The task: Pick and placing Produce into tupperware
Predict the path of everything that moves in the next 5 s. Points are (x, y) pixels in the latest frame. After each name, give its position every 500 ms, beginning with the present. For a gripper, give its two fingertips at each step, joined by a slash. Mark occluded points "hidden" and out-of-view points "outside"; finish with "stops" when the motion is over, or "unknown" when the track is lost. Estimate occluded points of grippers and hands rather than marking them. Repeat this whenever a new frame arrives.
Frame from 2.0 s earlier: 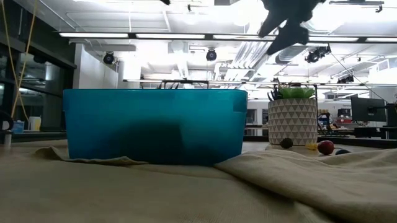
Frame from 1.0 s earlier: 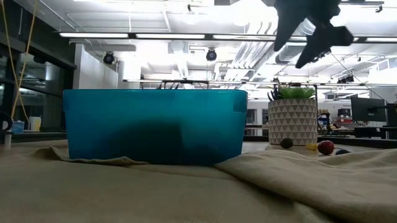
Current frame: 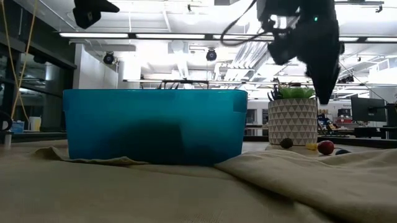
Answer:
robot's left gripper: (119, 10)/outside (118, 12)/outside (117, 13)/outside (118, 13)/outside (117, 14)/outside (108, 25)/(108, 12) stops
robot's right gripper: (322, 99)/(325, 106) (315, 121)/(311, 123) (313, 120)/(326, 122) (302, 120)/(329, 121) (298, 121)/(331, 121) (307, 135)/(340, 134) (305, 138)/(338, 138) (306, 143)/(338, 143) (307, 143)/(339, 143) (308, 148)/(342, 148) (314, 149)/(341, 149)

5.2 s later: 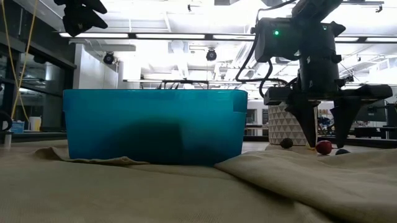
red cherry: (324, 147) (324, 147) (321, 147) (308, 138) (273, 111) (238, 74) (221, 47) hidden hidden hidden hidden
robot's right gripper: (315, 149)/(340, 149) (318, 149)/(336, 149) (320, 149)/(332, 149) (301, 138)/(311, 139) (269, 114)/(279, 116) (229, 72)/(237, 75) (215, 42)/(221, 46) (209, 10)/(214, 15) outside outside outside

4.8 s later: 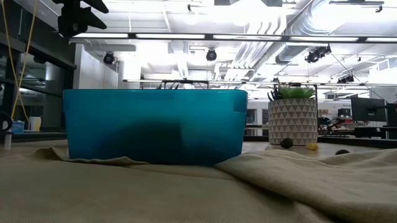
red cherry: hidden hidden hidden hidden (160, 59) (169, 87) hidden hidden hidden hidden hidden
robot's left gripper: (106, 27)/(107, 14) (103, 27)/(103, 13) (81, 22)/(78, 4) (76, 22)/(72, 4) (76, 23)/(71, 5) (73, 25)/(69, 7) (73, 25)/(69, 7) (73, 25)/(69, 7) (74, 26)/(70, 8) stops
robot's right gripper: outside outside outside outside/(159, 10) (160, 58)/(166, 65) (170, 88)/(176, 93) (170, 90)/(175, 95) (169, 87)/(177, 96) (165, 64)/(174, 74) outside/(178, 8) outside

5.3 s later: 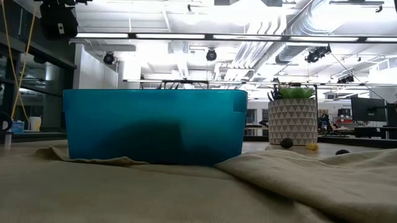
robot's left gripper: (76, 25)/(73, 7) (79, 28)/(78, 11) (84, 33)/(85, 18) (85, 33)/(85, 19) (86, 33)/(86, 18) (92, 27)/(93, 12) (92, 27)/(93, 12) (96, 30)/(96, 16) (96, 30)/(94, 18) (93, 34)/(90, 23) (93, 39)/(89, 29)
robot's right gripper: outside outside outside outside (316, 22)/(321, 32) (318, 70)/(328, 78) (307, 97)/(320, 103) (287, 109)/(301, 113) (275, 111)/(289, 113) (280, 114)/(293, 115) (279, 128)/(292, 129)

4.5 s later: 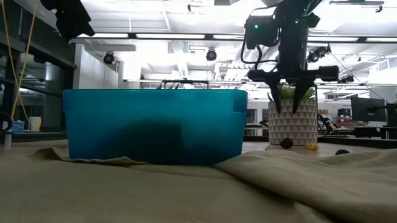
robot's left gripper: (93, 34)/(90, 23) (93, 39)/(89, 29) (90, 41)/(87, 32) (88, 43)/(85, 33) (85, 45)/(82, 36) stops
robot's right gripper: (280, 114)/(293, 115) (279, 128)/(292, 129) (277, 132)/(298, 133) (276, 134)/(297, 134) (279, 142)/(302, 144) (280, 142)/(301, 144) (281, 142)/(299, 143) (281, 143)/(298, 144) (280, 143)/(294, 144) (281, 143)/(294, 144) (279, 149)/(292, 150)

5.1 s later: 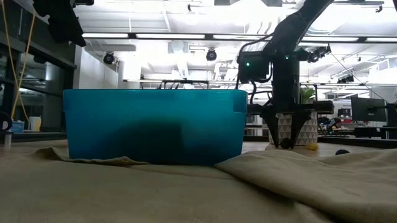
dark blackberry: (286, 143) (285, 142) (277, 132) (260, 109) (240, 72) (221, 37) hidden hidden hidden (175, 24) (166, 55)
robot's left gripper: (85, 45)/(82, 36) (85, 45)/(82, 36) (85, 45)/(82, 36) (85, 45)/(82, 36) (85, 45)/(82, 36) (85, 45)/(82, 36) (85, 45)/(82, 36) (85, 45)/(82, 36) (85, 45)/(83, 35) (85, 43)/(90, 32) (84, 43)/(93, 31)
robot's right gripper: (279, 149)/(292, 150) (282, 149)/(290, 150) (279, 139)/(286, 139) (256, 114)/(263, 115) (235, 77)/(241, 79) (212, 32)/(218, 35) outside outside outside (180, 10)/(181, 17) (167, 63)/(169, 68)

